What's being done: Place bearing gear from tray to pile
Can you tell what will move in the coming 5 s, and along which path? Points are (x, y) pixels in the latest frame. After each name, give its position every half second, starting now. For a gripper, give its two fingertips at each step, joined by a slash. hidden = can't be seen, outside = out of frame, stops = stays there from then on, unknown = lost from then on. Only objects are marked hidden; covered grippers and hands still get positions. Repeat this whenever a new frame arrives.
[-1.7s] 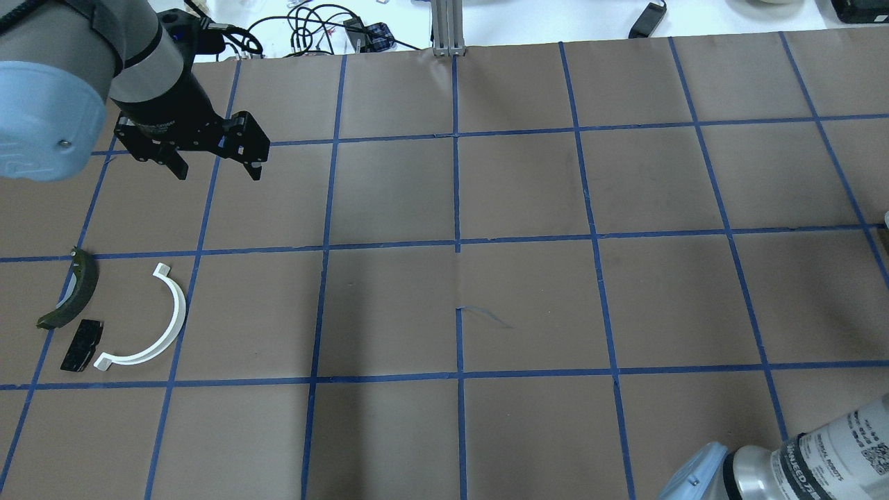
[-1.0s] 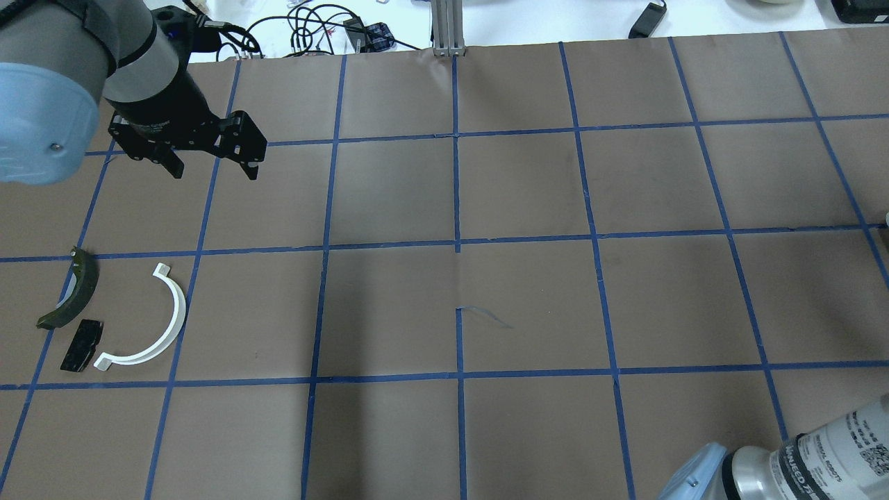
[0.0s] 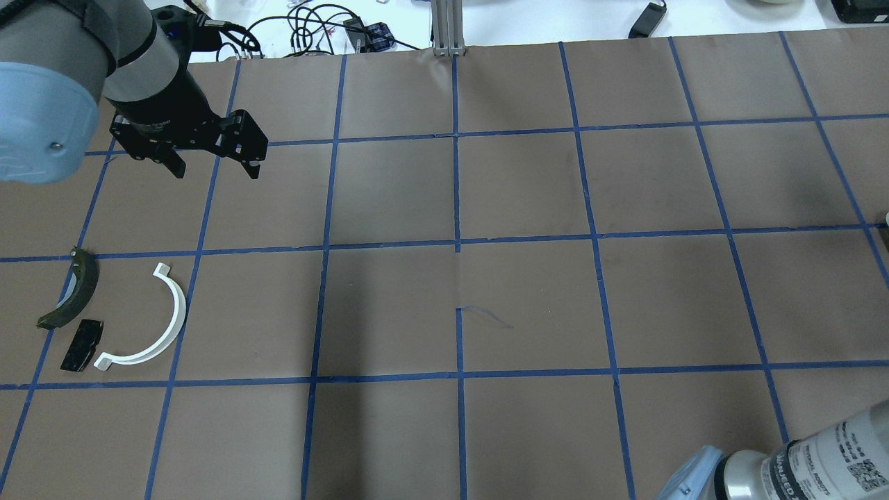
small black bearing gear: hidden hidden (721, 134) (533, 173) (440, 214) (425, 252) (421, 262) stops
robot's left gripper: (187, 173)/(255, 173) (186, 174)/(254, 175) (183, 176)/(251, 177) (175, 176)/(244, 177) (169, 177)/(238, 178) (169, 180)/(238, 181) (182, 169)/(248, 169) (248, 169)/(307, 168) (348, 192)/(401, 186) (396, 216)/(444, 212) (403, 245)/(450, 243)
robot's right gripper: outside outside (723, 131)/(741, 128) (529, 173)/(545, 174) (435, 219)/(450, 223) (421, 241)/(442, 249) (421, 212)/(471, 228) (538, 155)/(596, 170) (700, 128)/(767, 134) (872, 164)/outside outside

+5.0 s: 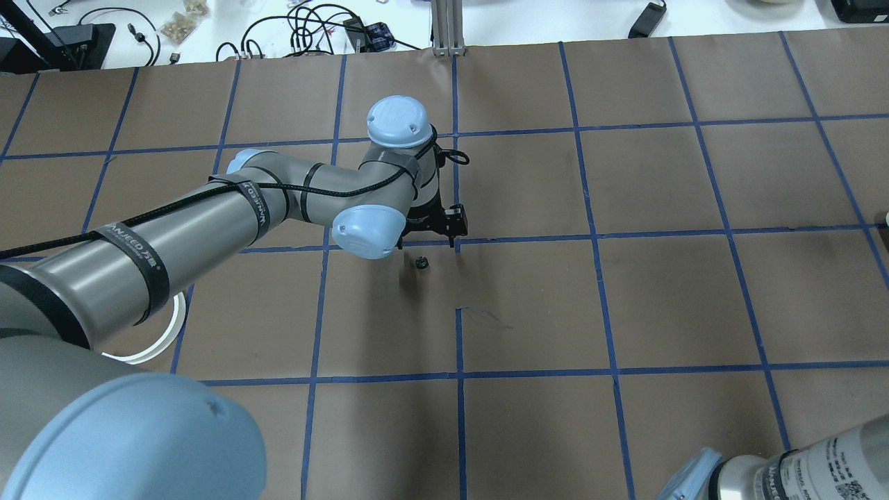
small black bearing gear: (421, 262) (421, 262) (421, 262) (421, 262) (350, 229) (275, 194) (177, 181) (140, 223) (114, 270) (129, 291) (136, 297)
small black bearing gear: hidden hidden hidden hidden hidden hidden hidden hidden (633, 178) (482, 211) (436, 240)
robot's left gripper: (403, 245)/(450, 243) (401, 255)/(447, 254) (407, 264)/(439, 263) (415, 265)/(428, 265) (404, 250)/(417, 249) (302, 193)/(315, 193) (173, 181)/(187, 182) (92, 223)/(104, 224) (106, 271)/(118, 273) (124, 292)/(135, 294) (116, 290)/(142, 293)
robot's right gripper: outside outside outside outside outside outside outside (876, 192)/outside (643, 176)/(657, 178) (481, 212)/(492, 219) (436, 239)/(449, 248)

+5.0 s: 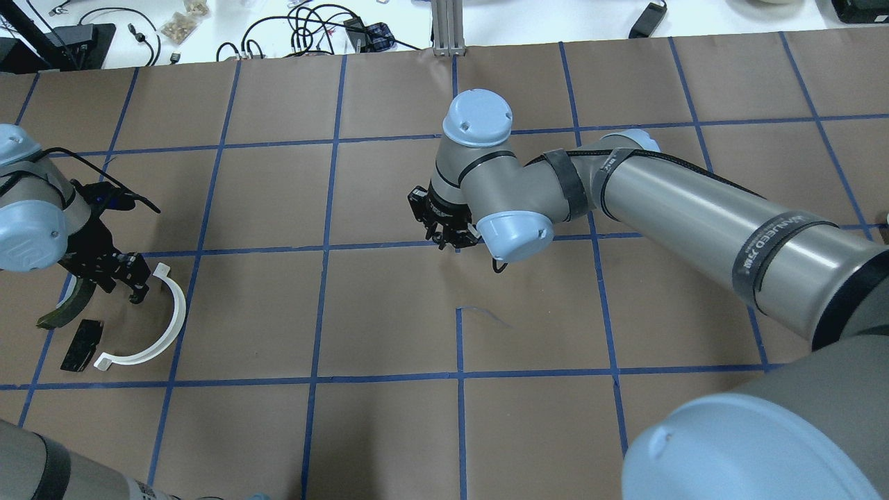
robot's left gripper: (116, 290)/(142, 293) (86, 261)/(134, 268) (85, 193)/(138, 200) (195, 164)/(251, 166) (321, 193)/(376, 189) (379, 227)/(429, 222) (399, 237)/(447, 231) (405, 251)/(451, 246) (410, 256)/(446, 252) (415, 256)/(443, 253) (420, 252)/(436, 250)
robot's right gripper: (436, 240)/(448, 248) (429, 185)/(470, 209) (508, 83)/(566, 108) (627, 84)/(698, 87) (633, 109)/(695, 108) (615, 91)/(687, 96) (613, 97)/(685, 105) (613, 99)/(684, 112) (614, 109)/(687, 121) (608, 116)/(681, 122) (607, 119)/(680, 122)

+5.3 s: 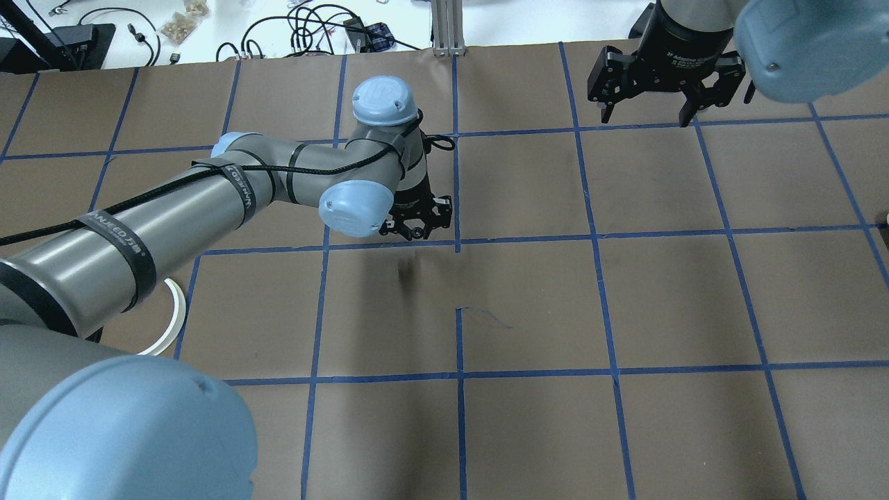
small black bearing gear: (417, 233) (340, 196) (253, 186) (175, 213) (97, 241) (97, 263) (112, 283) (118, 291) (118, 297) stops
robot's left gripper: (410, 239)/(425, 237) (324, 194)/(341, 193) (192, 183)/(209, 185) (100, 216)/(116, 219) (81, 251)/(96, 253) (104, 278)/(118, 281) (113, 292)/(127, 295) (111, 294)/(125, 297) (110, 295)/(125, 298) (99, 290)/(127, 295) (80, 246)/(121, 252)
robot's right gripper: (608, 118)/(681, 121) (610, 118)/(683, 121) (610, 117)/(683, 120) (606, 97)/(678, 103) stops

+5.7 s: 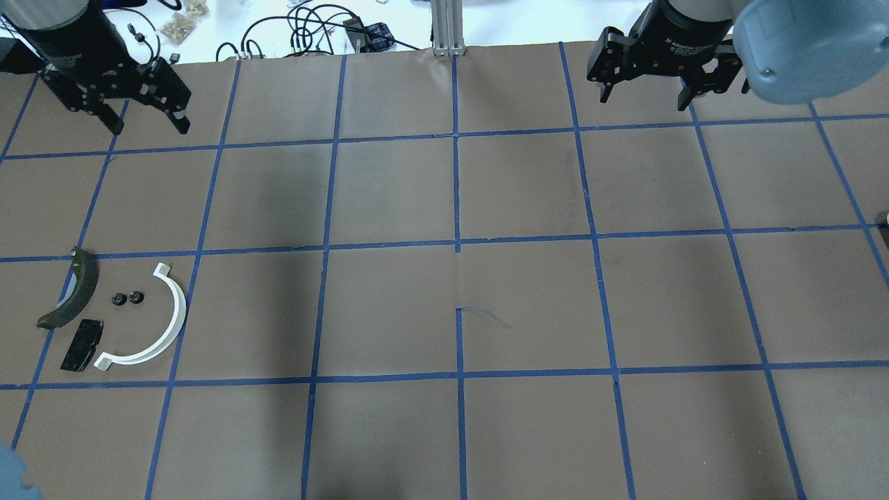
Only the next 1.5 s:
robot's left gripper: (123, 133)/(184, 132) (217, 135)/(283, 131) (232, 183)/(298, 182) (199, 193)/(267, 195)

